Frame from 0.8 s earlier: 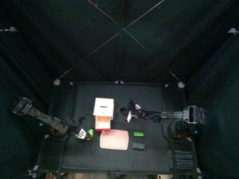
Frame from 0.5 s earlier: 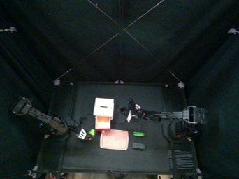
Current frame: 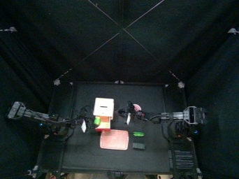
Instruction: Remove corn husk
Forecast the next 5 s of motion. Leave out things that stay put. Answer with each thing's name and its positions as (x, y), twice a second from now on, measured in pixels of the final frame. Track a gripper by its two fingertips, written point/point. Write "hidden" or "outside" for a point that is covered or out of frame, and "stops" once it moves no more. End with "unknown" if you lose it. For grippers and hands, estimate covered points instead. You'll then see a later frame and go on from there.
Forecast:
toy corn with green husk: (97, 121) (98, 116) (98, 116) (98, 118) stops
green husk piece: (99, 121) (100, 117) (99, 116) (100, 119) stops
robot's left gripper: (96, 120)/(98, 126) (98, 113)/(99, 119) (98, 114)/(99, 121) (98, 116)/(99, 124) stops
robot's right gripper: (116, 114)/(116, 114) (113, 115)/(113, 115) (107, 120)/(109, 114) (102, 121)/(105, 115) (101, 121)/(103, 115) (100, 121)/(102, 116) (100, 121)/(102, 116) (100, 121)/(102, 116) (101, 122)/(103, 116) stops

